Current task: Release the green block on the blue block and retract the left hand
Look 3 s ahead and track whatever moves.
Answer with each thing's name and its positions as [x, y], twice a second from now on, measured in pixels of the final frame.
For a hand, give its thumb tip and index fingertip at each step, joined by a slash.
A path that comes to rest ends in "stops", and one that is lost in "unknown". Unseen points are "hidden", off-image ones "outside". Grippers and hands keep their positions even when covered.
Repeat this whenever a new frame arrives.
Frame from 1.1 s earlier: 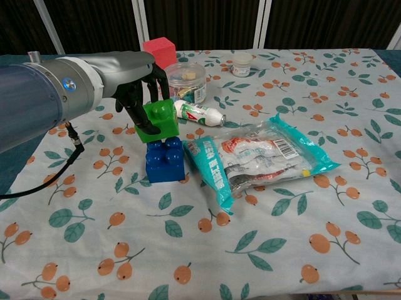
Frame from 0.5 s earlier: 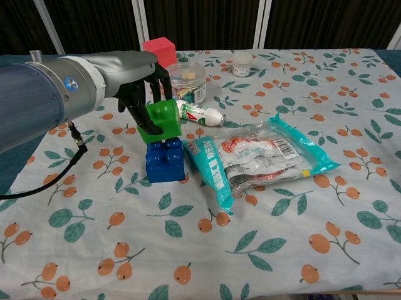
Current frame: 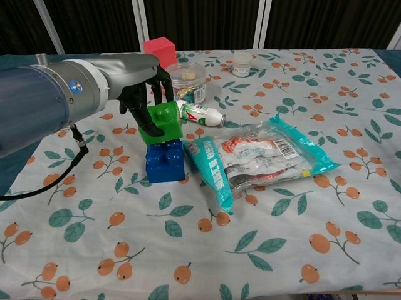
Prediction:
green block: [160, 123] [165, 128] [160, 133] [157, 135] stops
left robot hand: [161, 134]/[170, 103] [167, 139]/[175, 108] [161, 142]/[169, 113] [157, 147]/[170, 109] [149, 144]/[170, 85] [125, 124]/[153, 47] outside

